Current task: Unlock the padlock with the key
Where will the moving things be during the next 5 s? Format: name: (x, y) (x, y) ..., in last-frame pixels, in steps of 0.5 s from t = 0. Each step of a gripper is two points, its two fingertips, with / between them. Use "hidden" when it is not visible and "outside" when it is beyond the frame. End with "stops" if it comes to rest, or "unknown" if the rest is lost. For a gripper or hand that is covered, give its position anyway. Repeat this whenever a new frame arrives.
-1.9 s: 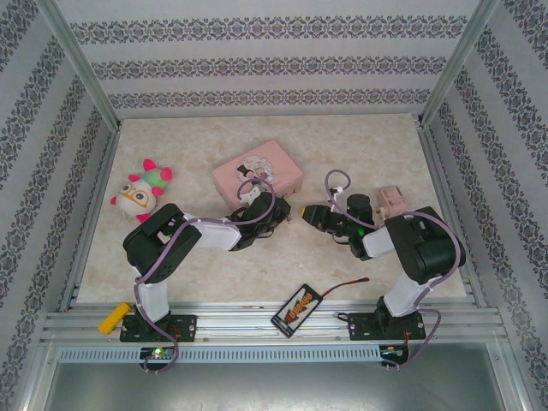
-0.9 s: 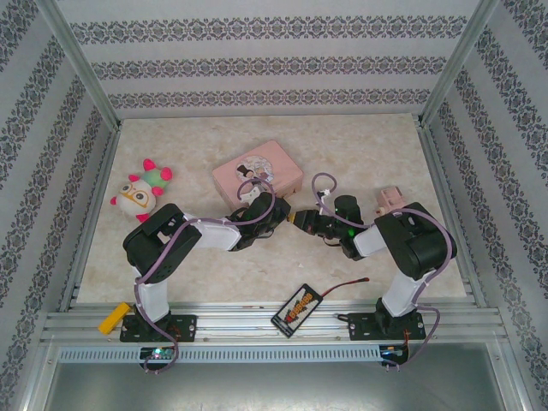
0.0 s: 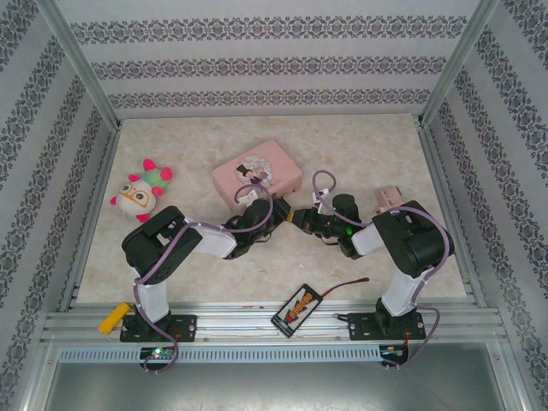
robot's right gripper: (288, 217)/(288, 217) (287, 214)/(287, 214) (286, 214)/(287, 214) (288, 211)/(290, 213) (298, 210)/(305, 211) (298, 205)/(303, 208) (292, 205)/(295, 208) (290, 208)/(292, 211) stops

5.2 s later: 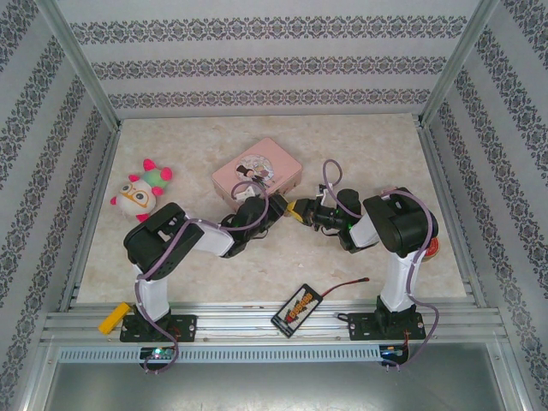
brass padlock: (281, 205) (281, 205) (280, 205) (277, 208) (275, 210) (272, 212) stops
small silver key: (289, 215) (288, 215) (288, 215) (284, 218) (280, 221) (277, 223) stops
robot's left gripper: (279, 205)/(284, 200) (280, 205)/(285, 202) (282, 204)/(284, 203) (282, 205)/(284, 203) (279, 205)/(280, 204) (271, 213)/(273, 212) stops
robot's right gripper: (288, 207)/(289, 208) (288, 207)/(289, 209) (289, 207)/(289, 208) (297, 207)/(299, 212) (297, 212)/(304, 213) (300, 226)/(310, 223) (296, 234)/(305, 230) (296, 236)/(303, 233) (285, 235)/(292, 231) (275, 234)/(281, 228) (273, 231)/(279, 225)

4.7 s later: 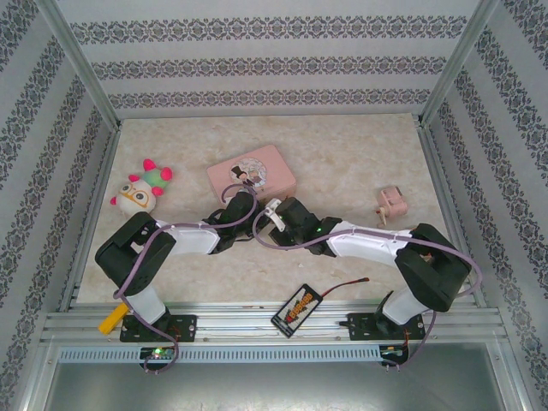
robot's right gripper: (274, 232)/(281, 226) (271, 231)/(278, 224) (270, 226)/(276, 221) (274, 224)/(274, 224) (275, 223)/(275, 223) (275, 222)/(276, 222) (276, 217)/(277, 218) (281, 209)/(286, 209) (280, 228)/(286, 224) (273, 228)/(278, 223) (273, 226)/(278, 221)

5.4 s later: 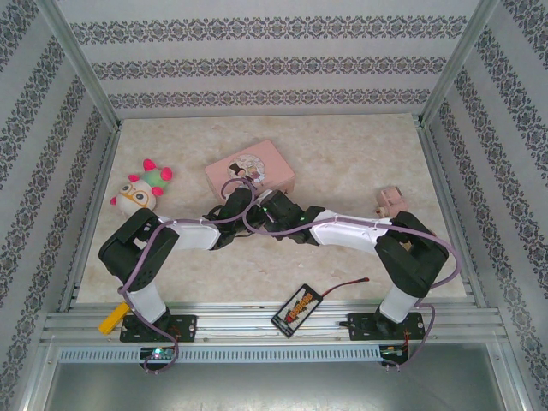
robot's left gripper: (271, 211)/(272, 210) (270, 211)/(271, 209) (271, 212)/(274, 208) (266, 222)/(282, 203) (246, 213)/(265, 196) (220, 208)/(242, 191) (214, 210)/(237, 194) (214, 210)/(237, 194) (215, 211)/(238, 195) (215, 210)/(239, 194) (217, 203)/(243, 190)
robot's right gripper: (275, 220)/(279, 217) (277, 218)/(277, 218) (279, 217)/(279, 217) (281, 217)/(281, 217) (281, 215)/(286, 215) (280, 206)/(286, 205) (271, 199)/(276, 197) (268, 204)/(274, 203) (269, 205)/(269, 205) stops

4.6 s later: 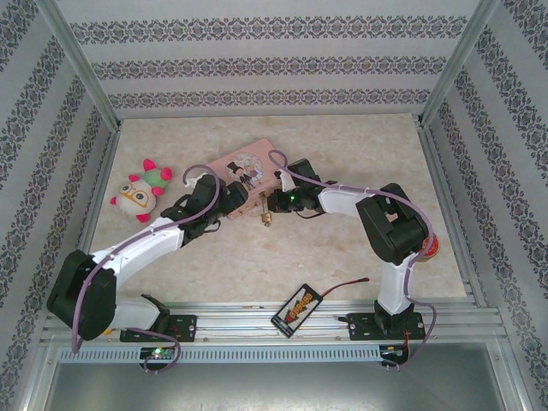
brass padlock: (265, 213) (265, 212) (265, 210) (267, 206) (269, 203) (272, 199) (276, 190) (281, 188) (289, 198) (296, 206) (301, 211)
small silver key: (267, 225) (265, 223) (264, 222) (265, 219) (265, 216) (266, 212) (269, 202) (275, 199) (283, 211) (292, 221) (300, 226)
robot's right gripper: (268, 206)/(269, 206) (268, 204)/(269, 204) (268, 203)/(268, 203) (269, 201)/(269, 201) (272, 196)/(273, 196) (275, 193)/(275, 193) (282, 183)/(282, 183) (285, 180)/(285, 180) (294, 188)/(294, 188) (302, 203)/(302, 203) (309, 206)/(309, 206)

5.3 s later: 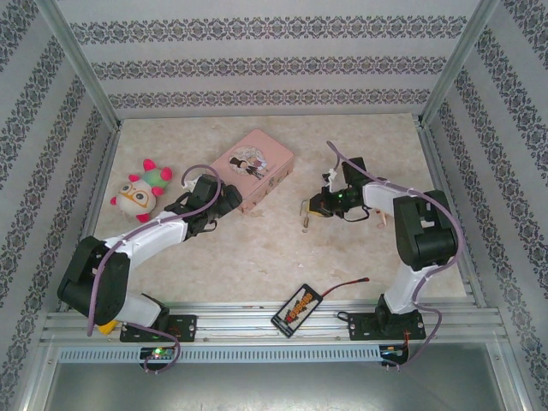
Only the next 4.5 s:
pink tin box: (253, 170) (253, 170) (253, 170) (253, 170) (253, 170) (253, 171) (255, 176) (258, 189) (259, 202) (260, 203)
brass padlock: (305, 214) (312, 218) (319, 222) stops
small silver key: (305, 229) (313, 232) (320, 235) stops
robot's left gripper: (209, 211)/(234, 196) (207, 211)/(232, 195) (207, 209)/(231, 194) (205, 207)/(229, 191) (209, 194)/(231, 178) (216, 192)/(237, 178) (218, 186)/(232, 177) (218, 185)/(231, 178) (219, 200)/(232, 192) (216, 199)/(235, 187)
robot's right gripper: (308, 210)/(308, 210) (314, 212)/(314, 212) (321, 216)/(326, 218) (322, 186)/(334, 188) (294, 145)/(308, 145) (279, 143)/(290, 142) (282, 159)/(291, 158) (287, 192)/(297, 193) (290, 206)/(301, 207) (290, 207)/(305, 208)

